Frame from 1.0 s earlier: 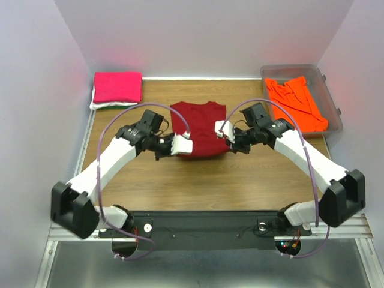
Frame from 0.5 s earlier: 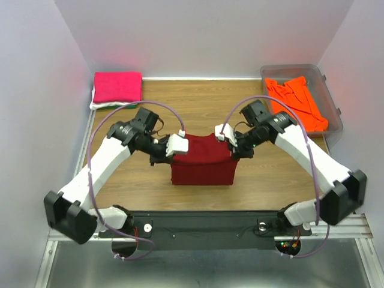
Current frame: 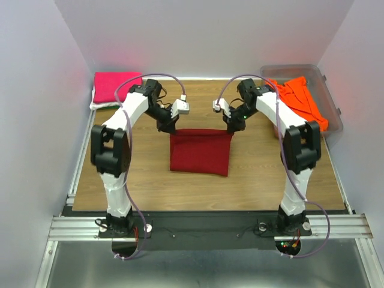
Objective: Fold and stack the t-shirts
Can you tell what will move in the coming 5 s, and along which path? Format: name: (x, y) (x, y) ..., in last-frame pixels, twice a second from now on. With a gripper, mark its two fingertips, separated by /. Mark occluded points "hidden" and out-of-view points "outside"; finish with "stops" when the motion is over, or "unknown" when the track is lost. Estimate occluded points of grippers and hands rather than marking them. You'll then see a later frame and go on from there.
dark red t-shirt: (200, 152) (200, 152) (200, 151) (198, 145) (197, 139) (197, 139) (197, 138) stops
robot's left gripper: (176, 133)/(176, 133) (170, 121)/(172, 126) (176, 124)/(179, 127) (185, 129)/(187, 129) (180, 123)/(182, 124) (181, 153)/(183, 152) (161, 135)/(165, 136) (142, 138)/(150, 137) (143, 147)/(153, 142) (163, 145)/(172, 137) (172, 141)/(179, 131)
robot's right gripper: (228, 133)/(228, 133) (228, 131)/(232, 118) (223, 125)/(227, 122) (214, 125)/(216, 126) (212, 116)/(216, 116) (210, 147)/(213, 148) (196, 136)/(203, 132) (174, 160)/(179, 150) (177, 154)/(177, 154) (176, 152)/(176, 152) (172, 142)/(172, 142)

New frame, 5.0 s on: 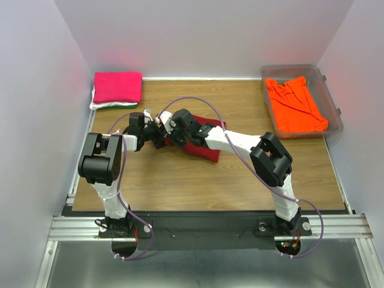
dark red t-shirt: (195, 137) (195, 137) (185, 129) (169, 106) (155, 92) (145, 82) (139, 71) (132, 76) (123, 82) (118, 86) (116, 87)
robot's left gripper: (172, 141)/(179, 131) (176, 134)/(180, 130) (172, 119)/(172, 119) (154, 95)/(154, 95) (140, 76)/(141, 76) (135, 64)/(135, 65) (132, 54)/(133, 54) (121, 56)/(121, 56) (107, 68)/(108, 69) (85, 74)/(95, 75) (76, 39)/(98, 44)
robot's right gripper: (172, 142)/(172, 142) (172, 142)/(172, 142) (172, 141)/(184, 127) (201, 123)/(216, 113) (200, 126)/(213, 116) (199, 126)/(213, 117) (199, 127)/(213, 117) (199, 128)/(213, 119) (200, 133)/(213, 123) (200, 132)/(213, 123) (221, 112)/(236, 106)

